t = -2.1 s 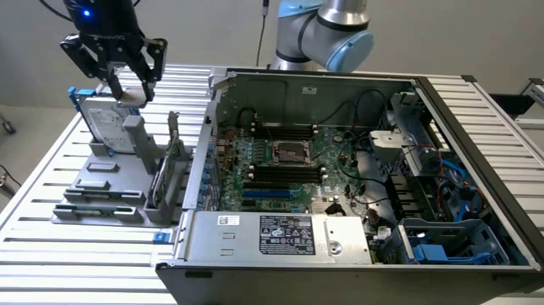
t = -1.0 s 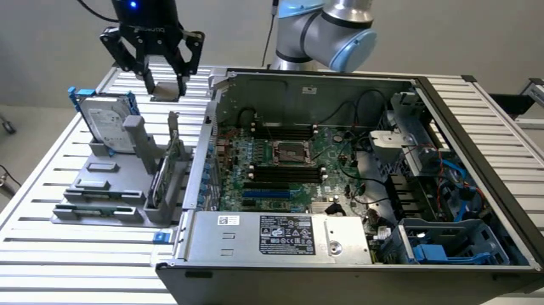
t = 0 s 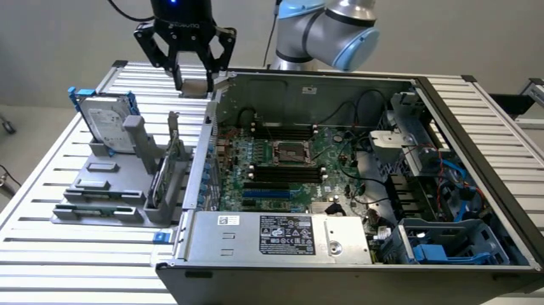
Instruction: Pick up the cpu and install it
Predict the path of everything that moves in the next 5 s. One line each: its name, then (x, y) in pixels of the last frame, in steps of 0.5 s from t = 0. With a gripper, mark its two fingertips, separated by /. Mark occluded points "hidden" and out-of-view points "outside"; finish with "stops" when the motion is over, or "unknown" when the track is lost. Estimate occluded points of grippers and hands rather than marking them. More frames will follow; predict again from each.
square silver CPU: (195, 88) (208, 87) (222, 86) (234, 86) (248, 86) (260, 88) (269, 92) (279, 97) (288, 101) (294, 105) (295, 109)
gripper: (208, 91)/(181, 90) (222, 90)/(195, 89) (236, 89)/(209, 88) (249, 88)/(223, 87) (262, 89)/(237, 88) (275, 91)/(250, 90) (287, 94)/(263, 93) (298, 98)/(274, 97) (304, 102)/(280, 101) (306, 106)/(283, 105) (306, 110)/(283, 109)

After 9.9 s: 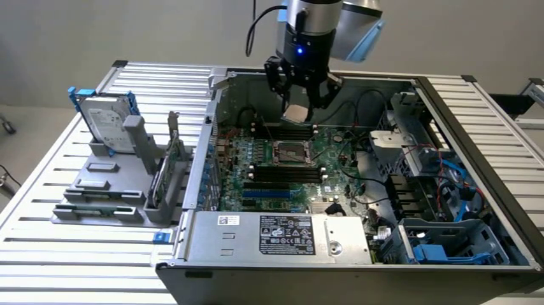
gripper: (308, 118)/(287, 111) (308, 119)/(288, 111) (308, 120)/(289, 111) (308, 121)/(290, 111) (308, 123)/(291, 111) (307, 124)/(292, 112) (307, 125)/(293, 112) (306, 127)/(294, 113) (305, 129)/(295, 115) stops

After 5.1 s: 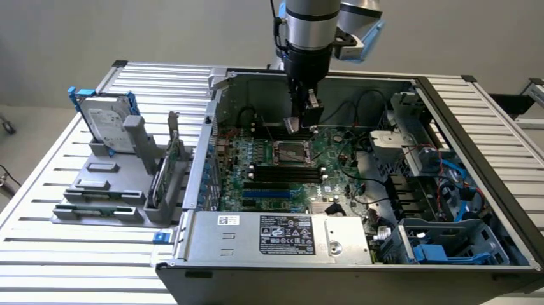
square silver CPU: (296, 125) (296, 126) (295, 128) (294, 130) (293, 132) (292, 134) (292, 138) (292, 141) (292, 143) stops
gripper: (304, 133)/(297, 118) (303, 135)/(298, 119) (302, 137)/(299, 121) (300, 139)/(300, 123) (296, 140)/(296, 124) (294, 141)/(294, 126) (295, 144)/(295, 128) (295, 147)/(295, 131) (295, 149)/(294, 134) stops

